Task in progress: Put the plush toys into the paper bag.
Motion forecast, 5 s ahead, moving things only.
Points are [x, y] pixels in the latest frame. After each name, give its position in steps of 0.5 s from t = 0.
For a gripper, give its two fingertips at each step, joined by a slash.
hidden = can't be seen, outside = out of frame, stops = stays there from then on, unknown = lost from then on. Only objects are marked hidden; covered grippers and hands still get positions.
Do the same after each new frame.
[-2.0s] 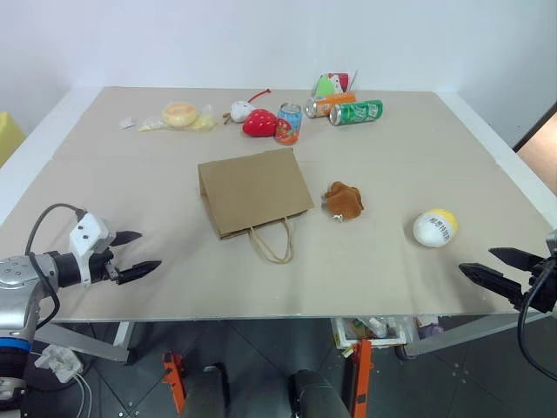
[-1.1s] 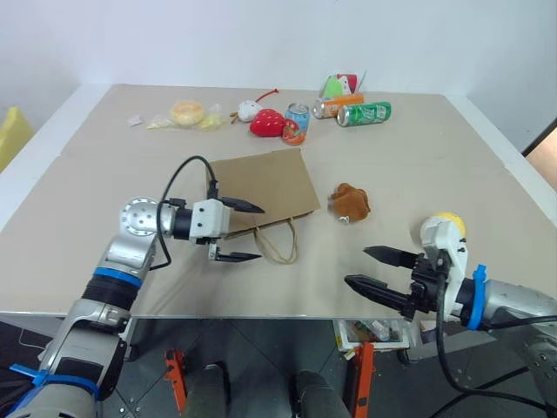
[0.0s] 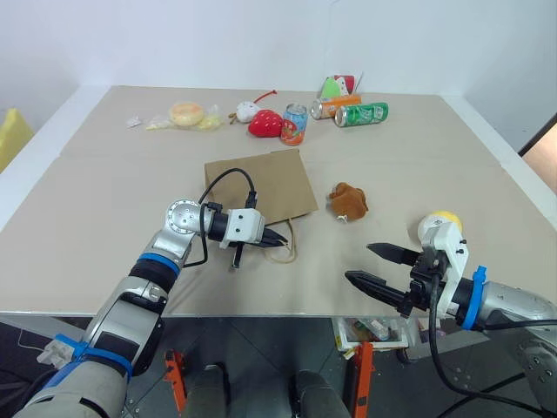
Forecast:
brown paper bag: [259, 192] [273, 197] [275, 198] [275, 198] [274, 202] [276, 204] [279, 204] [281, 205] [279, 205] stops
left gripper: [288, 240]/[286, 244] [312, 192]/[312, 197] [316, 184]/[316, 188] [313, 160]/[314, 163] [306, 132]/[308, 134] [304, 122]/[306, 125] [328, 133]/[330, 136] [337, 138]/[338, 140] [329, 149]/[330, 152] [325, 158]/[326, 161] [326, 159]/[326, 163]
right gripper: [366, 246]/[345, 274] [340, 230]/[318, 258] [311, 211]/[299, 223] [296, 211]/[294, 215] [293, 215]/[290, 218] [287, 219]/[285, 222] [284, 215]/[281, 219] [283, 214]/[280, 219] [296, 218]/[284, 231] [304, 226]/[289, 242] [415, 197]/[393, 208]

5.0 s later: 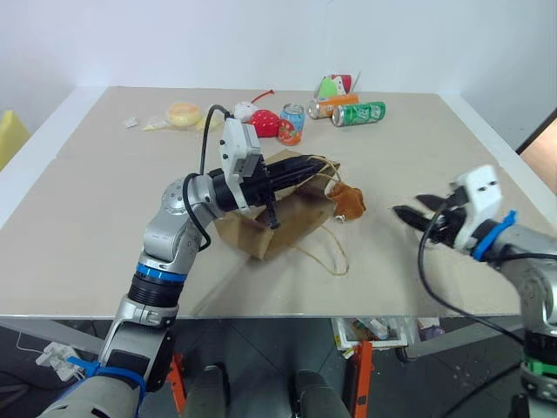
white and yellow egg plush: [436, 228] [437, 229] [440, 236] [408, 228] [329, 209] [290, 205] [269, 212] stops
brown plush toy: [346, 201] [346, 201] [346, 201] [346, 201] [346, 201] hidden [346, 200] [342, 200] [345, 200] [346, 199] [399, 159]
right gripper: [415, 197]/[393, 208] [451, 205]/[426, 211] [453, 224]/[428, 231] [416, 217]/[400, 223] [335, 197]/[322, 202] [292, 192]/[280, 197] [331, 197]/[308, 218] [393, 163]/[364, 175] [357, 182]/[333, 190] [346, 193]/[336, 201] [403, 155]/[393, 161]

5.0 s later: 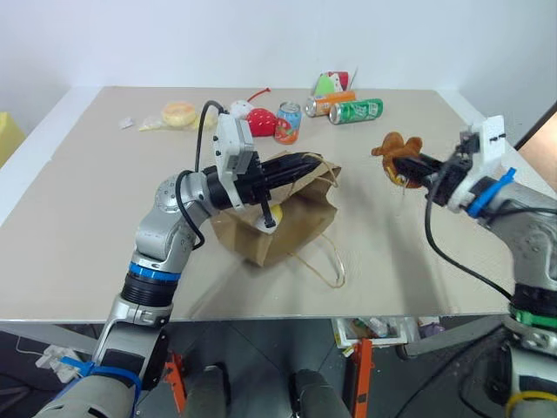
brown paper bag: [275, 207] [275, 207] [275, 207] [276, 207] [274, 208] [272, 208] [272, 208] [269, 202] [289, 201] [299, 201] [299, 202]
white and yellow egg plush: [265, 215] [265, 215] [265, 215] [266, 216] [266, 215] [266, 214] [268, 213] [264, 211] hidden [296, 219] [296, 219]
brown plush toy: [399, 159] [312, 216] [298, 210] [302, 219] [297, 217] [293, 215] [295, 215] [290, 207] [302, 195] [312, 197] [312, 198]
left gripper: [322, 157]/[323, 159] [323, 158]/[324, 161] [321, 158]/[322, 161] [322, 159]/[323, 161] [316, 146]/[317, 149] [312, 136]/[312, 138] [312, 136]/[312, 138] [301, 117]/[302, 120] [270, 123]/[272, 126] [256, 124]/[260, 118] [257, 110]/[263, 81]
right gripper: [403, 155]/[393, 161] [322, 213]/[313, 226] [295, 200]/[287, 207] [324, 174]/[296, 199] [332, 213]/[310, 236] [341, 246]/[323, 268] [339, 246]/[336, 250] [335, 233]/[332, 235] [343, 178]/[341, 180] [342, 171]/[335, 179] [354, 171]/[335, 186]

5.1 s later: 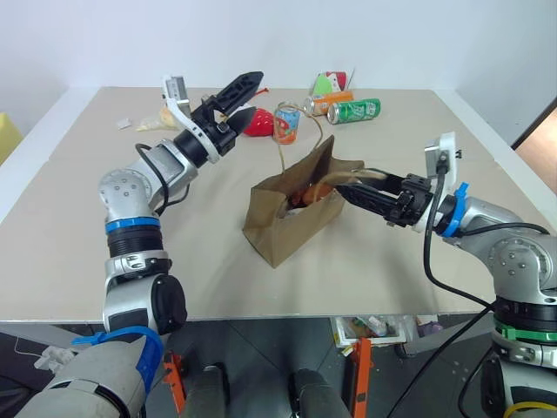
brown paper bag: [299, 202] [299, 202] [299, 202] [300, 203] [300, 205] [299, 201] [299, 203] [301, 210] [288, 231] stops
left gripper: [257, 107]/[264, 73] [240, 158]/[245, 157] [230, 208]/[237, 240] [245, 204]/[255, 238] [267, 208]/[280, 244] [274, 201]/[288, 222] [269, 206]/[273, 209] [264, 208]/[266, 211] [252, 216]/[253, 219] [209, 197]/[214, 202] [178, 181]/[185, 188]
right gripper: [357, 172]/[335, 187] [363, 192]/[350, 205] [359, 217]/[353, 226] [315, 226]/[312, 231] [302, 216]/[299, 219] [298, 216]/[296, 219] [312, 215]/[309, 218] [366, 206]/[364, 210] [381, 209]/[379, 212] [397, 213]/[395, 216] [407, 217]/[405, 219]

